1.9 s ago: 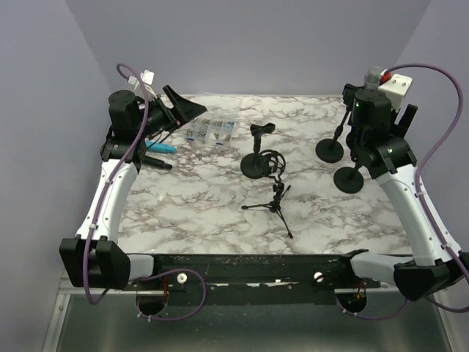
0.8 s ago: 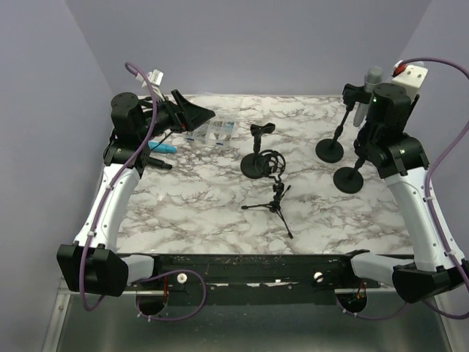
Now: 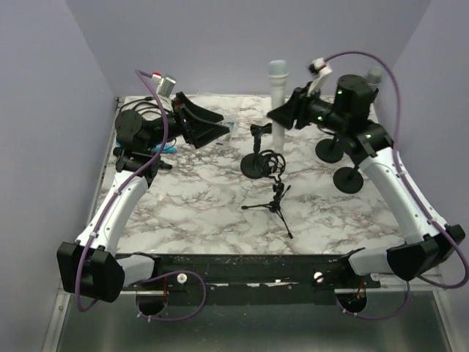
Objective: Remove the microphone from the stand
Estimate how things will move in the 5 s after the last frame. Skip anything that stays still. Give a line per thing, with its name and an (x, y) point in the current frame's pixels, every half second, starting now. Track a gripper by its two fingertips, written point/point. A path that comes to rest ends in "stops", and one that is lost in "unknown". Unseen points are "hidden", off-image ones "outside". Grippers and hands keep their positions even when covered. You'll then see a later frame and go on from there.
white microphone: (278, 106) (235, 130) (225, 134) (205, 127) (153, 143) (141, 166) (142, 172) (141, 177) stops
robot's left gripper: (223, 115)/(228, 126) (223, 118)/(228, 126) (226, 121)/(227, 123) (203, 112)/(207, 112) (136, 135)/(140, 128) (127, 165)/(129, 158) (129, 171)/(130, 164) (128, 178)/(129, 171) (128, 180)/(130, 168) (130, 175)/(132, 158) (141, 151)/(146, 134)
robot's right gripper: (269, 113)/(276, 109) (227, 139)/(232, 134) (218, 146)/(224, 140) (224, 142)/(244, 130) (235, 132)/(258, 122) (239, 129)/(263, 119) (250, 127)/(275, 118) (256, 126)/(281, 117) (258, 128)/(284, 119) (269, 124)/(297, 117) (323, 123)/(357, 126)

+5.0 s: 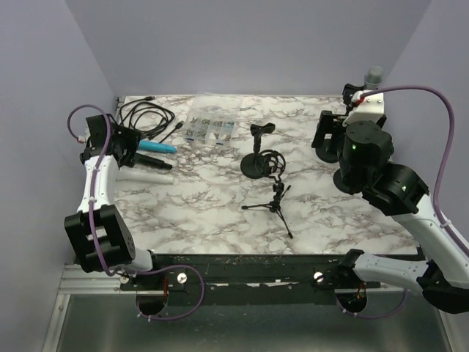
round-base stand with shock mount: (362, 163) (362, 163) (362, 163) (362, 163) (362, 163) (362, 163) (356, 166) (335, 168) (324, 167) (321, 171) (321, 176)
robot's left gripper: (139, 153)/(145, 136) (208, 115)/(220, 113) (301, 137)/(314, 150) (346, 139)/(364, 153) (358, 134)/(375, 145) (358, 140)/(369, 147) (348, 140)/(352, 142) (324, 136)/(325, 136) (312, 133)/(313, 133) (313, 135)/(314, 136) (318, 140)/(319, 140)
robot's right gripper: (321, 123)/(354, 125) (353, 118)/(385, 128) (377, 112)/(410, 126) (398, 115)/(431, 128) (389, 119)/(421, 128) (387, 122)/(419, 131) (371, 128)/(403, 136) (339, 134)/(368, 142) (344, 120)/(366, 133) (350, 129)/(364, 144) (340, 154)/(352, 165)

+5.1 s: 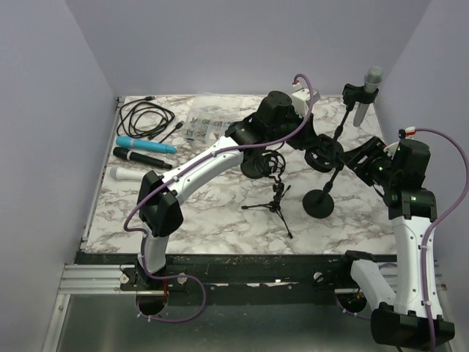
silver microphone: (368, 96) (368, 96) (368, 96) (368, 96) (368, 96) (368, 96) (368, 96) (367, 96) (363, 94) (365, 95) (354, 96)
round-base stand with shock mount: (322, 176) (322, 177) (320, 181) (319, 184) stops
round-base stand with clip: (343, 125) (343, 125) (343, 125) (343, 125) (343, 125) (343, 125) (343, 125) (343, 125) (340, 124) (342, 125) (330, 126)
robot's left gripper: (319, 141)/(319, 141) (318, 142)/(321, 143) (311, 140)/(322, 146) (303, 121)/(316, 131) (263, 131)/(276, 148) (239, 138)/(256, 157) stops
robot's right gripper: (341, 155)/(352, 166) (342, 159)/(347, 164) (335, 173)/(340, 179) (332, 175)/(345, 191) (338, 159)/(357, 175) (354, 124)/(376, 139) (372, 81)/(399, 93) (366, 69)/(392, 76) (354, 73)/(376, 75) (363, 74)/(380, 76) (353, 74)/(370, 78)

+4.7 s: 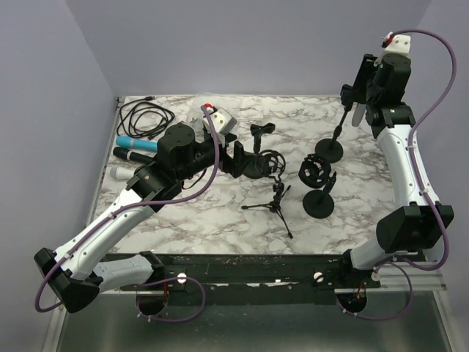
silver microphone: (365, 95) (345, 98) (333, 100) (330, 100) (329, 100) (327, 101) (326, 101) stops
round-base stand with clip: (341, 125) (320, 127) (310, 130) (308, 132) (307, 132) (305, 133) stops
robot's left gripper: (238, 138)/(257, 155) (247, 130)/(264, 147) (285, 92)/(302, 107) (305, 92)/(320, 108) (307, 97)/(322, 112) (312, 91)/(325, 105) (307, 104)/(319, 116) (309, 100)/(320, 111) (300, 97)/(318, 113) (301, 93)/(319, 109) (306, 99)/(316, 108)
robot's right gripper: (361, 74)/(378, 77) (343, 75)/(358, 78) (330, 79)/(346, 80) (325, 80)/(341, 80) (324, 80)/(340, 81) (323, 81)/(338, 81) (321, 82)/(337, 82) stops

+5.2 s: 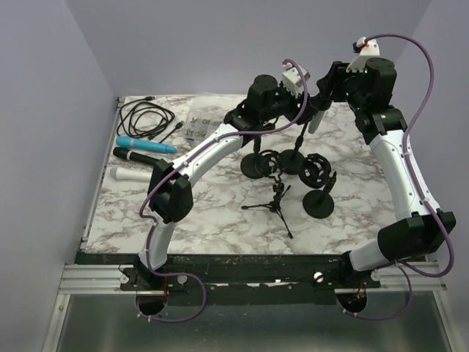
silver microphone: (324, 102) (322, 102) (327, 90) (344, 60) (356, 49) (353, 61) (350, 66) (348, 68) (348, 68) stops
robot's left gripper: (306, 100)/(316, 109) (300, 100)/(316, 113) (305, 102)/(310, 106) (304, 103)/(310, 108) (299, 108)/(306, 115) (298, 112)/(306, 120) (298, 109)/(308, 118) (292, 120)/(310, 134) (294, 95)/(312, 107) (301, 102)/(311, 109) (300, 114)/(310, 122)
robot's right gripper: (319, 81)/(334, 81) (317, 82)/(332, 82) (316, 77)/(332, 76) (339, 35)/(358, 35) (371, 21)/(392, 22) (353, 42)/(372, 43) (355, 41)/(374, 42) (352, 45)/(371, 46) (352, 45)/(371, 46) (352, 45)/(371, 46) (349, 48)/(367, 49)

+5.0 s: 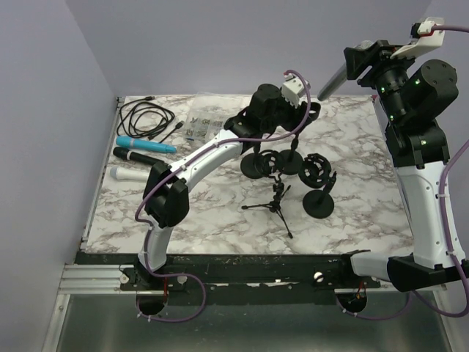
silver microphone: (345, 70) (343, 74) (337, 78) (311, 83) (264, 116) (233, 140) (188, 164) (148, 187) (139, 192) stops
robot's left gripper: (300, 113)/(310, 122) (296, 125)/(306, 133) (298, 100)/(317, 117) (272, 83)/(290, 105) (258, 111)/(273, 125) (240, 133)/(247, 139) (188, 153)/(197, 154) (141, 183)/(145, 176) (134, 197)/(135, 189) (131, 197)/(132, 190) (128, 200)/(132, 177)
robot's right gripper: (349, 48)/(367, 49) (348, 50)/(367, 50) (344, 56)/(362, 57) (315, 58)/(327, 57) (267, 89)/(273, 86) (234, 111)/(240, 107) (251, 96)/(269, 96) (263, 97)/(283, 97) (266, 99)/(287, 99) (266, 101)/(288, 101) (267, 102)/(289, 102)

